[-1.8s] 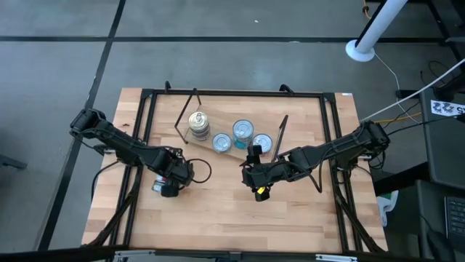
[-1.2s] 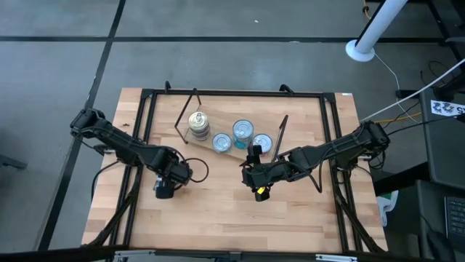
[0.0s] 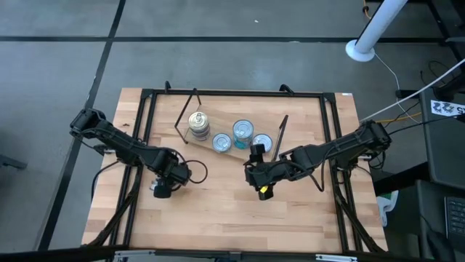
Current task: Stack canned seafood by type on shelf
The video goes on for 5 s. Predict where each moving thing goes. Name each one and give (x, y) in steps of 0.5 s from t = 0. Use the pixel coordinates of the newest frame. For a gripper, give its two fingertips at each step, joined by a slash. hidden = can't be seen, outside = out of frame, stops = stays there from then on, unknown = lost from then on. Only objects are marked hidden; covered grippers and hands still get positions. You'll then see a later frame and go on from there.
red-labelled seafood can: hidden hidden (228, 167) (254, 158) (261, 154) (264, 147) (264, 144) (264, 146) stops
robot's left gripper: (170, 174)/(169, 182) (178, 170)/(177, 177) (224, 163)/(223, 171) (256, 159)/(254, 165) (260, 155)/(259, 160) (263, 148)/(261, 154) (263, 145)/(262, 151) (263, 146)/(261, 152) (263, 146)/(261, 152) (263, 147)/(261, 153) (263, 147)/(261, 156)
robot's right gripper: (247, 180)/(244, 165) (265, 170)/(263, 154) (278, 156)/(278, 139) (284, 145)/(286, 128) (284, 145)/(286, 128) (280, 150)/(281, 134) (273, 154)/(275, 138) (267, 157)/(270, 142) (263, 150)/(267, 136) stops

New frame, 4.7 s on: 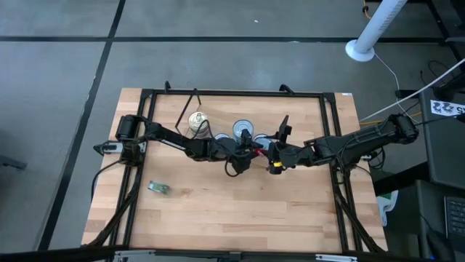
red-labelled seafood can: (263, 147) (262, 148) (261, 159) (252, 176) (247, 187) (246, 187) (246, 186) (246, 182) (247, 179) (250, 175) (254, 178)
robot's left gripper: (263, 148)/(261, 154) (264, 148)/(261, 157) (264, 150)/(261, 159) (264, 151)/(262, 162) (258, 165)/(258, 178) (249, 186)/(245, 196) (242, 190)/(238, 197) (242, 189)/(239, 193) (243, 186)/(243, 187) (250, 183)/(250, 183) (253, 184)/(253, 184)
robot's right gripper: (261, 150)/(265, 137) (261, 151)/(264, 138) (262, 150)/(265, 136) (261, 150)/(264, 136) (260, 164)/(261, 149) (274, 194)/(271, 179) (276, 197)/(274, 182) (273, 200)/(271, 186) (269, 195)/(267, 182) (262, 192)/(262, 180) (261, 187)/(260, 176)

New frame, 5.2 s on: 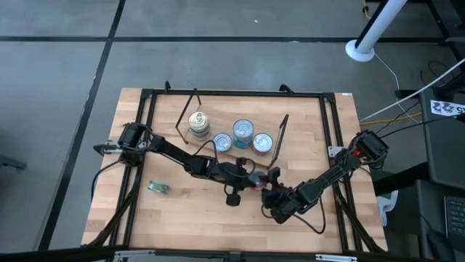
red-labelled seafood can: (256, 181) (255, 187) (253, 189) (251, 188) (251, 188) (250, 188) (251, 184) (256, 166) (260, 149) (262, 143) (263, 141)
robot's left gripper: (255, 186)/(255, 186) (255, 188)/(255, 189) (255, 187)/(252, 197) (252, 180)/(250, 191) (250, 182)/(249, 189) (249, 187)/(247, 194) (248, 185)/(246, 192) (255, 169)/(253, 175) (259, 146)/(258, 152) stops
robot's right gripper: (260, 188)/(259, 177) (257, 190)/(257, 185) (254, 194)/(254, 187) (252, 191)/(253, 184) (252, 192)/(253, 184) (253, 198)/(253, 187) (265, 196)/(265, 184) (274, 194)/(273, 181) (281, 184)/(280, 171) stops

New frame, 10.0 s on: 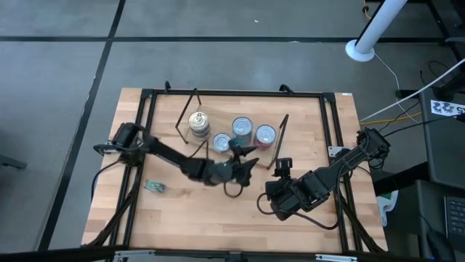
robot's left gripper: (258, 148)/(260, 158) (241, 174)/(245, 185) (205, 190)/(204, 203) (167, 183)/(167, 195) (155, 183)/(154, 195) (154, 181)/(152, 193) (155, 180)/(153, 192) (155, 180)/(153, 192) (154, 177)/(152, 189) (165, 186)/(164, 192) (210, 165)/(210, 172)
robot's right gripper: (275, 189)/(274, 176) (273, 188)/(271, 175) (274, 189)/(271, 176) (273, 189)/(271, 176) (287, 174)/(286, 160) (292, 160)/(293, 146) (298, 153)/(300, 140) (300, 160)/(301, 148) stops

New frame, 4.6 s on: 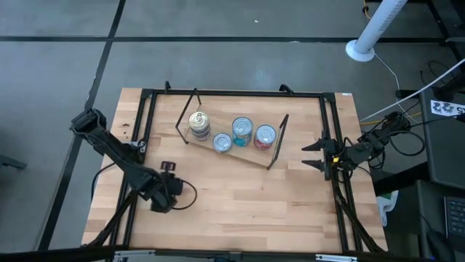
robot's left gripper: (172, 184)/(171, 191) (216, 159)/(216, 166) (223, 143)/(223, 148) (224, 142)/(223, 147) (225, 138)/(224, 146) (226, 143)/(224, 151) (230, 143)/(228, 153) (232, 145)/(230, 154) (212, 132)/(215, 146) (168, 112)/(174, 125) (182, 123)/(185, 136)
robot's right gripper: (301, 162)/(301, 150) (301, 162)/(301, 150) (301, 162)/(301, 150) (301, 162)/(301, 151) (301, 162)/(301, 151) (301, 162)/(301, 151) (301, 162)/(301, 151) (302, 163)/(301, 151) (302, 163)/(301, 151) (301, 158)/(301, 146) (301, 152)/(303, 140)

